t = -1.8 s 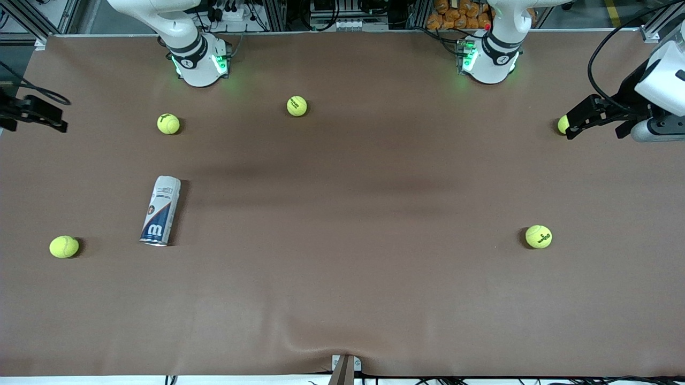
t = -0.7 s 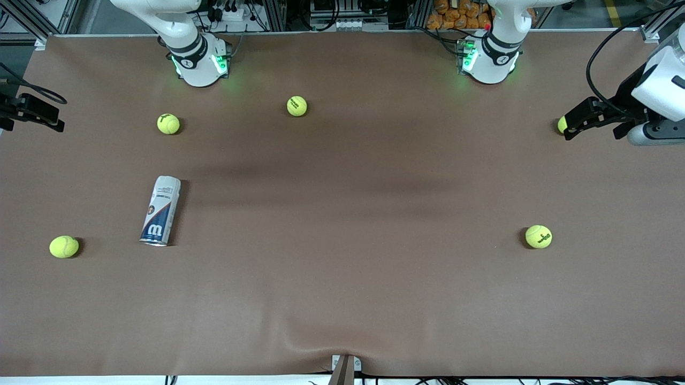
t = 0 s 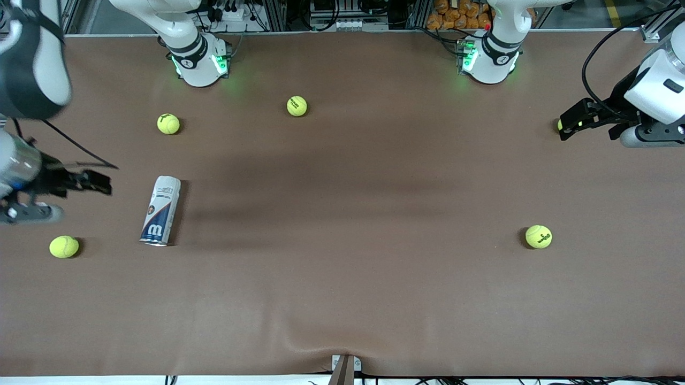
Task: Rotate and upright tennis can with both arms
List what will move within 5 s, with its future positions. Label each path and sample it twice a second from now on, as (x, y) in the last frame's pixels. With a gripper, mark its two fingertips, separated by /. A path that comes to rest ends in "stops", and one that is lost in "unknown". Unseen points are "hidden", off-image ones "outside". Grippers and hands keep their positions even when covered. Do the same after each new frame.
white and blue tennis can: (161, 211) (161, 211) (161, 211) (161, 211) (161, 211) (170, 218) (181, 227) (260, 218) (292, 212) (305, 208) (318, 204)
robot's left gripper: (563, 137)/(608, 136) (563, 137)/(608, 136) (562, 137)/(607, 136) (557, 139)/(601, 138) (554, 139)/(598, 139) stops
robot's right gripper: (67, 194)/(108, 191) (120, 224)/(152, 222) (136, 224)/(165, 223) (147, 215)/(174, 214) (150, 213)/(174, 212) (148, 221)/(169, 218) (165, 240)/(185, 227) (260, 237)/(271, 216) (307, 218)/(310, 195) (322, 214)/(322, 187) (320, 212)/(320, 185)

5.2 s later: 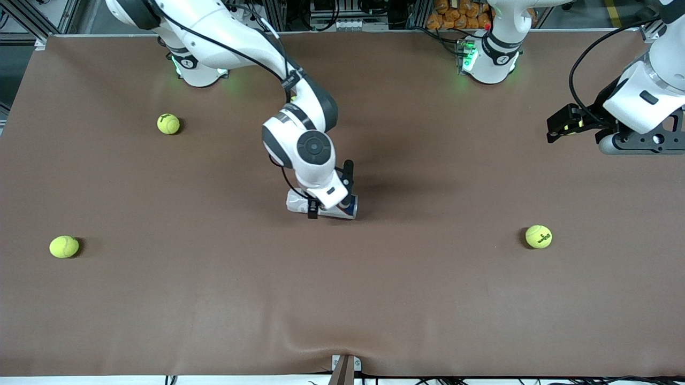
robot's left gripper: (550, 140)/(594, 140) (517, 149)/(556, 153) (458, 190)/(489, 194) (420, 211)/(446, 211) (392, 219)/(412, 215) (371, 224)/(389, 217) (355, 225)/(368, 218) (356, 219)/(367, 214) (351, 214)/(359, 211) (346, 209)/(352, 206) (342, 207)/(342, 206)
robot's right gripper: (314, 211)/(317, 183) (258, 229)/(274, 201) (152, 223)/(179, 200) (62, 181)/(98, 166) (24, 125)/(65, 122) (24, 122)/(64, 122) (19, 115)/(63, 117) (16, 118)/(61, 119) (11, 123)/(57, 124) stops

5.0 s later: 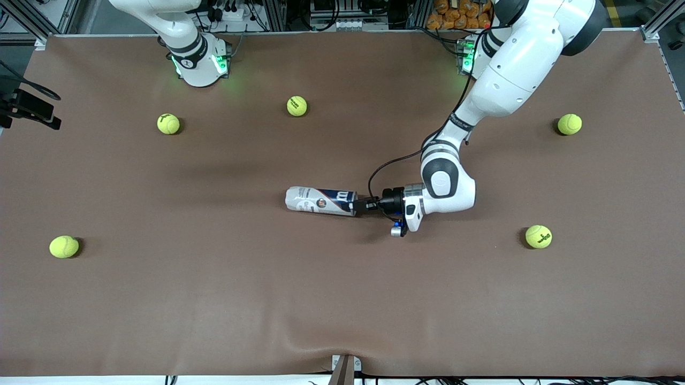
white and blue tennis can: (321, 201) (340, 198) (360, 195) (381, 191) (388, 181) (374, 168) (360, 163) stops
robot's left gripper: (342, 207)/(342, 206) (358, 216)/(358, 216) (380, 205)/(381, 205) (397, 197)/(399, 197) (388, 182)/(390, 182) (366, 166)/(368, 166) (346, 160)/(347, 160) (335, 167)/(347, 163) (342, 160)/(375, 146) (420, 158)/(460, 144) (525, 149)/(572, 143)

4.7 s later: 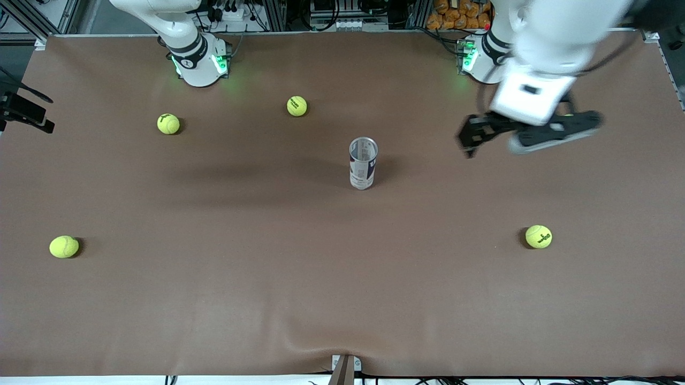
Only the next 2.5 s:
robot's left gripper: (467, 155)/(509, 143) (544, 144)/(590, 142) (552, 133)/(596, 132) (575, 135)/(619, 134) (574, 136)/(619, 134) unknown

